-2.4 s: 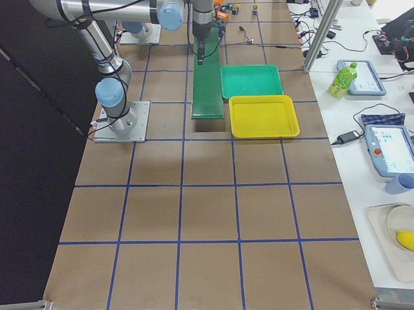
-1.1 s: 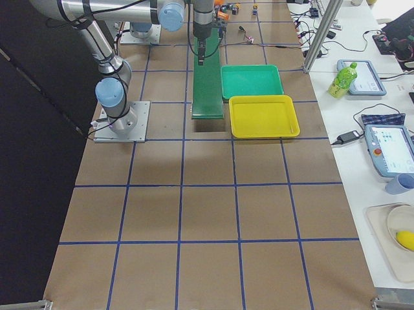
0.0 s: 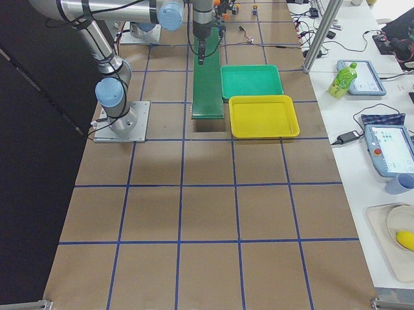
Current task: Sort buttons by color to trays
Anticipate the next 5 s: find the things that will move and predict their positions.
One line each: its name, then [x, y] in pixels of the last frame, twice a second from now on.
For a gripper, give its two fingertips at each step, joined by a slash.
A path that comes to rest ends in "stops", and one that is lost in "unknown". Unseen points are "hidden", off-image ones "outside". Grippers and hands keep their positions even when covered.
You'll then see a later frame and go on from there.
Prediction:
orange cylinder: [222, 15] [222, 15] [222, 11] hidden hidden hidden hidden hidden hidden hidden [207, 39]
robot's left gripper: [226, 16]/[221, 21] [225, 18]/[222, 20] [223, 12]/[218, 14] [216, 19]/[209, 20] [213, 24]/[203, 27] [216, 16]/[205, 20] outside/[221, 4] outside/[232, 3] [238, 2]/[233, 8] [237, 5]/[234, 11] [237, 9]/[234, 14]

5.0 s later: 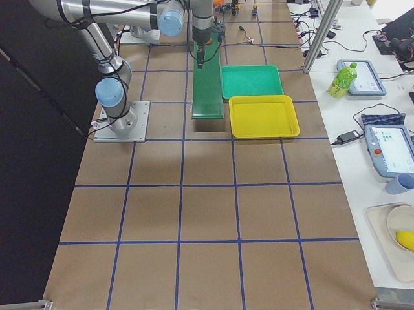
orange cylinder: [207, 39] [207, 40] [207, 42] [207, 43] [207, 45] [207, 46] [207, 48] [206, 49] [206, 51] [207, 53] [207, 55]
robot's left gripper: [237, 9]/[234, 14] [239, 10]/[236, 15] [239, 9]/[236, 15] [240, 8]/[236, 14] [239, 11]/[236, 16] [233, 3]/[232, 8] [220, 10]/[220, 16] [211, 28]/[211, 34] [212, 24]/[213, 31] [234, 4]/[233, 10] outside/[253, 2]

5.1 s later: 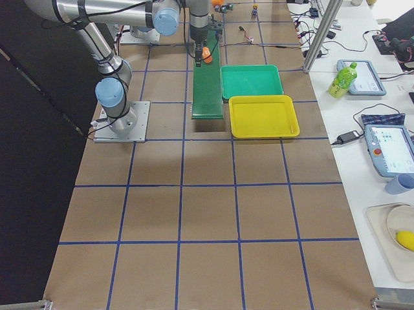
orange cylinder: [207, 56] [207, 58] [207, 59] [207, 61] [207, 64] [207, 66] [206, 67] [207, 70] [207, 72] [207, 74] [207, 76]
yellow push button: hidden hidden [204, 41] [204, 42] [204, 44] [204, 46] [204, 47] [204, 49] [204, 51] [204, 53] [204, 56]
yellow push button: [255, 10] [255, 10] [255, 10] [250, 9] [245, 8] [232, 10] [215, 16] [214, 21] [212, 26] [210, 31] [210, 34]
robot's left gripper: outside/[256, 3] [261, 4]/[259, 11] [259, 8]/[256, 14] [255, 10]/[254, 16] [251, 9]/[250, 14] [232, 11]/[231, 15] [215, 21]/[214, 26] [210, 30]/[210, 35] [211, 29]/[211, 35] [225, 11]/[226, 19] [232, 0]/[232, 7]

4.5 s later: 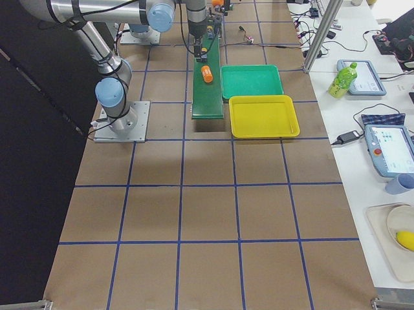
orange cylinder: [207, 74] [207, 77] [207, 79] [207, 81] [207, 84] [207, 86] [207, 89] [207, 91] [207, 94] [207, 97] [207, 100]
yellow push button: [204, 54] [204, 56] [203, 59] [203, 61] [203, 63] [203, 66] [203, 68] [203, 70] [203, 73] [204, 75] [204, 78]
yellow push button: [210, 32] [210, 34] [210, 36] [210, 38] [210, 40] [210, 42] [210, 45] [210, 48] hidden hidden hidden
green push button: [228, 7] [228, 7] [228, 7] [228, 7] [229, 6] [230, 6] [220, 15] [211, 24] hidden hidden hidden
robot's left gripper: [226, 10]/[227, 17] [233, 0]/[232, 7] [233, 3]/[231, 9] [232, 7]/[230, 11] [232, 8]/[231, 10] [236, 8]/[236, 10] [224, 19]/[224, 22] [207, 28]/[207, 31] [213, 24]/[213, 31] [222, 2]/[223, 10] outside
robot's right gripper: [201, 48]/[199, 62] [199, 50]/[196, 63] [196, 49]/[193, 62] [196, 49]/[194, 62] [192, 49]/[190, 62] [192, 50]/[189, 63] [196, 52]/[186, 63] [199, 58]/[185, 67] [206, 64]/[190, 71] [211, 67]/[195, 73] [210, 74]/[194, 79]

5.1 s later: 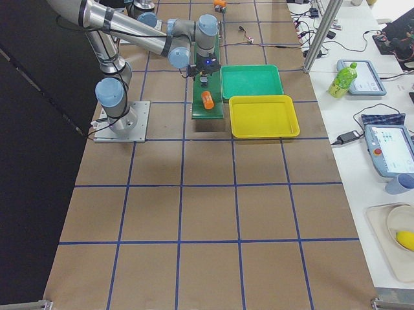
orange cylinder: [207, 100] [208, 103] [208, 106] [208, 108] [209, 111] [215, 124] [223, 139] stops
yellow push button: [204, 79] [204, 82] [204, 84] [206, 85] [209, 84] [228, 92] [250, 103] [250, 110] [251, 117] [252, 122] [252, 122]
orange cylinder: [220, 3] [220, 3] [220, 3] hidden hidden hidden [210, 14] hidden hidden hidden hidden
robot's left gripper: outside outside [226, 2]/[220, 7] [224, 5]/[220, 8] [224, 1]/[221, 4] [222, 3]/[216, 5] [214, 18]/[207, 19] [212, 26]/[204, 28] [218, 19]/[205, 23] [226, 4]/[216, 9] [229, 1]/[221, 6]
robot's right gripper: [210, 76]/[194, 80] [210, 80]/[195, 84] [210, 83]/[195, 87] [208, 86]/[195, 89] [210, 85]/[203, 87] [232, 82]/[225, 84] [251, 103]/[245, 106] [256, 115]/[247, 120] [255, 95]/[241, 104] [233, 71]/[219, 80] [223, 69]/[208, 76]

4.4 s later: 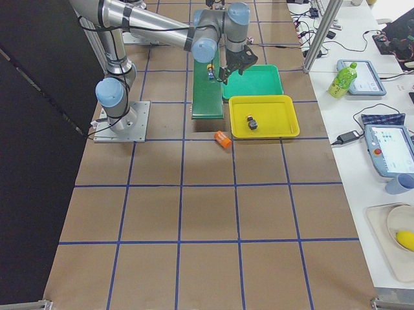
yellow push button: [211, 71] [211, 74] [211, 76] [211, 79] [212, 82] [212, 85] [212, 87] [216, 87] [237, 91] [249, 96] [250, 104]
green push button: [220, 9] [220, 9] [220, 9] [220, 9] [223, 7] [218, 14] [210, 24] [206, 29] [206, 32] hidden hidden
robot's left gripper: [224, 7]/[214, 12] [229, 0]/[221, 5] [226, 6]/[220, 11] [222, 10]/[219, 15] [224, 9]/[223, 11] [220, 12]/[220, 15] [210, 24]/[210, 28] [206, 29]/[205, 33] [213, 14]/[214, 22] outside outside
robot's right gripper: [239, 75]/[224, 83] [224, 69]/[210, 76] [219, 72]/[204, 78] [218, 75]/[204, 82] [218, 79]/[203, 85] [218, 80]/[204, 86] [219, 84]/[207, 89] [217, 88]/[212, 90] [235, 88]/[230, 91] [253, 99]/[248, 102] [253, 91]/[242, 98]

